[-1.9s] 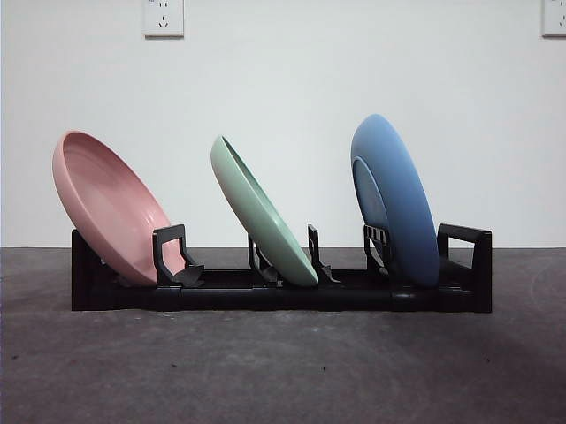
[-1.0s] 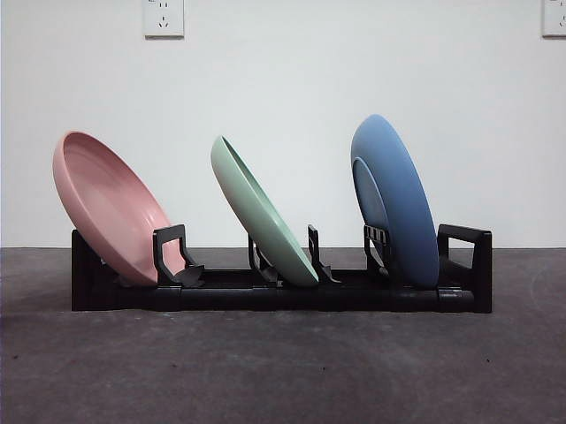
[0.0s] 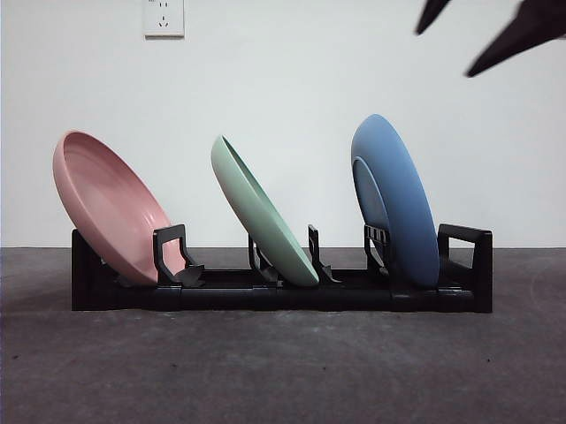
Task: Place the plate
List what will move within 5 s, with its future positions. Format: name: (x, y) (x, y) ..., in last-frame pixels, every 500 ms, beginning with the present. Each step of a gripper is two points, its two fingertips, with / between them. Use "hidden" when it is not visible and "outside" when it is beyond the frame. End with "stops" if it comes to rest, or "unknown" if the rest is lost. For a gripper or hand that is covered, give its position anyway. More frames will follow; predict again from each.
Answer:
blue plate: (395, 201) (395, 202) (391, 134) (429, 36) (464, 51) (344, 188) (281, 310) (303, 339) (300, 350) stops
left gripper: outside outside outside outside outside outside outside outside outside (8, 68)/(31, 63) (38, 127)/(75, 129)
right gripper: (417, 34)/(467, 75) (375, 99)/(399, 111) (355, 54)/(369, 54) outside outside (248, 135)/(271, 125) (218, 314)/(232, 296) (242, 376)/(253, 350) (72, 137)/(158, 162) (344, 5)/(390, 42) (440, 14)/(485, 42)

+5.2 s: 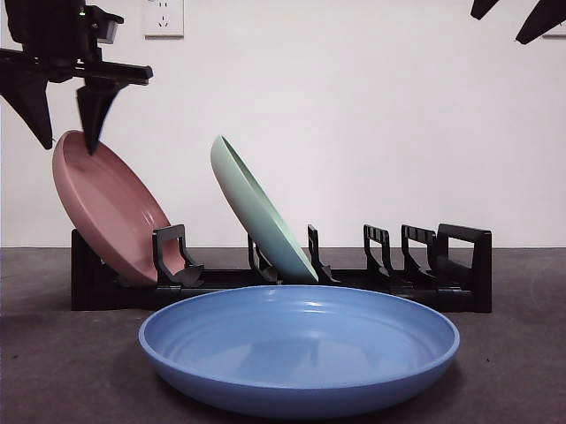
pink plate: (118, 209) (101, 185) (71, 82) (60, 86) (92, 162) (199, 262) (303, 322) (299, 328) (296, 333) stops
left gripper: (49, 148)/(91, 154) (49, 123)/(59, 129) (7, 32)/(17, 32) outside outside (69, 229)/(83, 224) (159, 300)/(174, 295) (103, 230)/(149, 211) (48, 165)/(125, 135) outside outside
right gripper: (475, 18)/(520, 42) (477, 19)/(522, 43) (476, 19)/(521, 43) (476, 19)/(521, 43) (479, 21)/(524, 45) (485, 23)/(530, 48) (491, 27)/(536, 51) (493, 28)/(539, 53) (443, 23)/(485, 54) (315, 19)/(351, 62) (215, 98)/(252, 127)

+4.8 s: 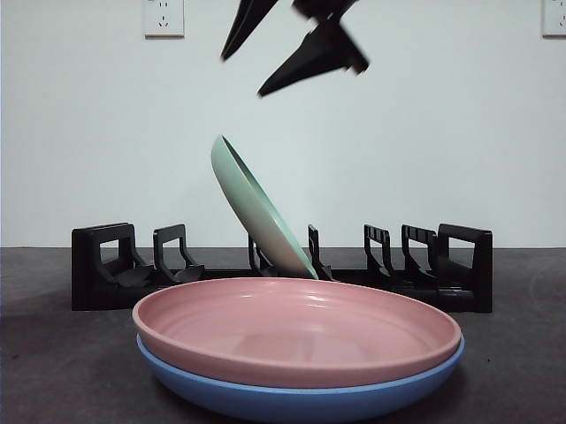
green plate: (263, 212) (263, 212) (262, 199) (261, 46) (354, 25) (323, 97) (294, 273) (296, 319) stops
right gripper: (223, 59)/(259, 95) (206, 146)/(243, 166) (214, 134)/(227, 133) outside outside (277, 25)/(289, 15) (256, 284)/(269, 266) (299, 318)/(313, 297) (443, 176)/(472, 168) outside outside

